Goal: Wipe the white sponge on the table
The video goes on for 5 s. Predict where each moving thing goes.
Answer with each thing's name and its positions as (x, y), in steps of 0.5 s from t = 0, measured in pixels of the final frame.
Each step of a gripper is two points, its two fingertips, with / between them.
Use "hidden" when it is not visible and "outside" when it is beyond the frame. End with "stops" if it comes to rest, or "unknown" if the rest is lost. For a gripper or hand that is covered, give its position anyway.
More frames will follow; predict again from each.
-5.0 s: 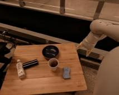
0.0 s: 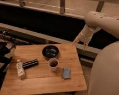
robot's right gripper: (73, 45)/(84, 50) (73, 45)/(84, 49) (69, 53)/(81, 57) (65, 59)/(76, 62) (64, 60)/(75, 63) (63, 61)/(75, 64) (64, 65)/(75, 68) (63, 67)/(74, 70) (61, 67)/(72, 69) (60, 67)/(71, 69) (61, 67)/(71, 69)

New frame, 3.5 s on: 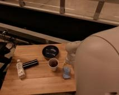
blue-gray sponge: (67, 73) (67, 73) (67, 73) (67, 73) (67, 73) (67, 73) (65, 72) (63, 72) (61, 72) (59, 71) (57, 71)
white paper cup: (53, 64) (53, 64) (53, 64) (53, 64) (53, 64) (53, 64) (52, 64) (51, 64) (49, 64) (48, 63) (46, 63)
robot's right gripper: (63, 67)/(74, 70) (61, 67)/(72, 69) (60, 67)/(71, 69) (61, 67)/(71, 69) (63, 69)/(73, 71) (60, 69)/(70, 70) (62, 71)/(72, 72) (64, 72)/(74, 74) (62, 73)/(72, 75) (63, 73)/(70, 75) (62, 73)/(66, 74)

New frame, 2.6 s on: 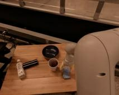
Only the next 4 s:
blue-gray sponge: (67, 73) (65, 72) (62, 72) (60, 71) (58, 71) (56, 71) (54, 70) (52, 70) (51, 69)
white paper cup: (53, 64) (52, 64) (50, 64) (49, 64) (47, 63) (46, 63) (44, 63) (43, 62) (42, 62)
robot's right gripper: (60, 69)/(71, 71) (62, 71)/(73, 72) (64, 72)/(74, 74) (61, 73)/(71, 75) (64, 74)/(69, 75) (61, 73)/(65, 73) (59, 73)/(60, 73) (56, 72)/(56, 72) (55, 71)/(55, 71)

